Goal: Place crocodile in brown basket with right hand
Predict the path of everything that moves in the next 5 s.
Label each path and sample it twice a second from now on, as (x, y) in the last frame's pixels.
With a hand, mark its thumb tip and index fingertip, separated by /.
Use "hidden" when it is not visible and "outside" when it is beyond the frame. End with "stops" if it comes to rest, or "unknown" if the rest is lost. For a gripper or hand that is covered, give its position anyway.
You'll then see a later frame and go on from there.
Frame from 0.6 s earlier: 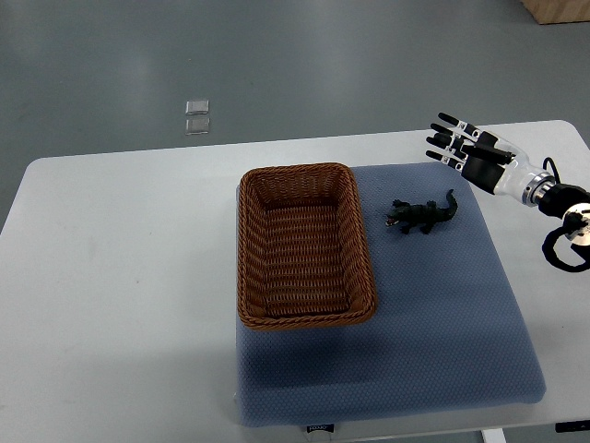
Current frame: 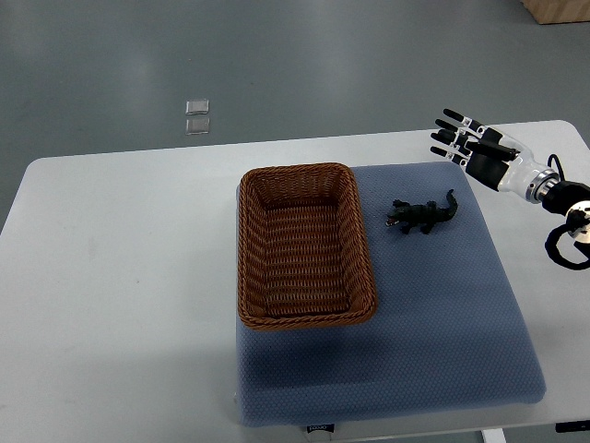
white and black robot hand: (467, 145)/(444, 112) (477, 142)/(451, 106) (483, 144)/(454, 106) (464, 168)/(436, 123) (414, 186)/(398, 131) (423, 209)/(385, 159) (432, 228)/(376, 183) (439, 229)/(386, 187) (441, 219)/(393, 177) (445, 222)/(397, 182) (439, 224)/(395, 193)

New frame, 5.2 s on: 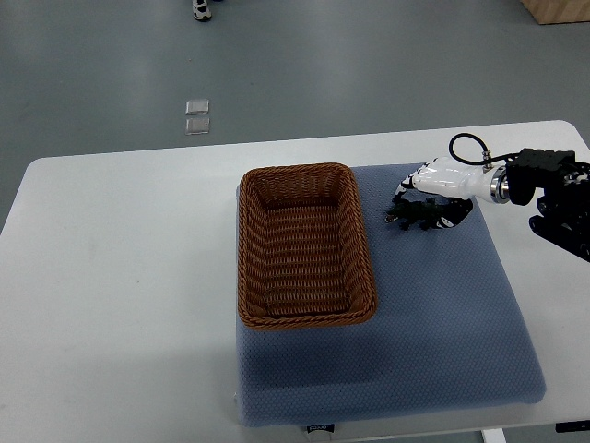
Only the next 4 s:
dark toy crocodile: (421, 211) (421, 209) (422, 197) (410, 160) (332, 184) (306, 218) (298, 250) stops
white and black robot hand: (435, 225)/(394, 199) (435, 222)/(397, 199) (437, 210)/(400, 188) (426, 175)/(390, 149) (354, 197)/(307, 173) (336, 220)/(277, 190) (334, 240)/(265, 200) (351, 187)/(324, 124) (417, 158)/(392, 114)

